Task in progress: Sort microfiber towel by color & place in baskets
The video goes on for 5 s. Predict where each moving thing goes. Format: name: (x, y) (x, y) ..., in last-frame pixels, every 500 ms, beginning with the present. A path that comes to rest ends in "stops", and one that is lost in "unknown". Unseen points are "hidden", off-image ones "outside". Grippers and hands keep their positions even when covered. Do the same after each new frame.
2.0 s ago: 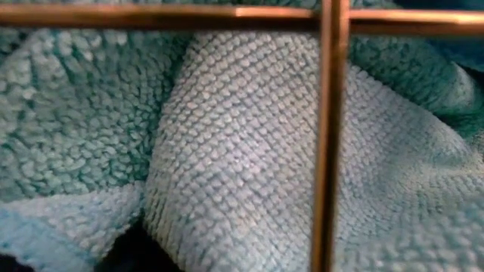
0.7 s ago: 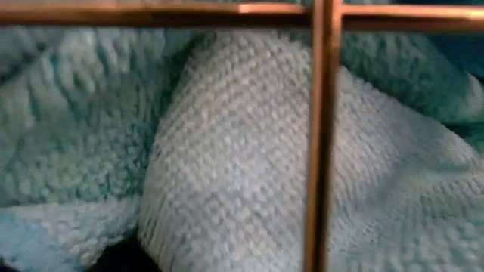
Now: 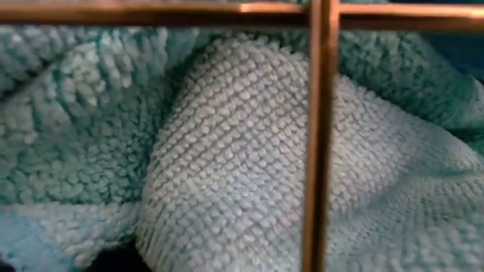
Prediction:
copper wire basket: (265, 127) (265, 127) (265, 127) (265, 127) (265, 127) (265, 127) (265, 127) (247, 122) (242, 121) stops

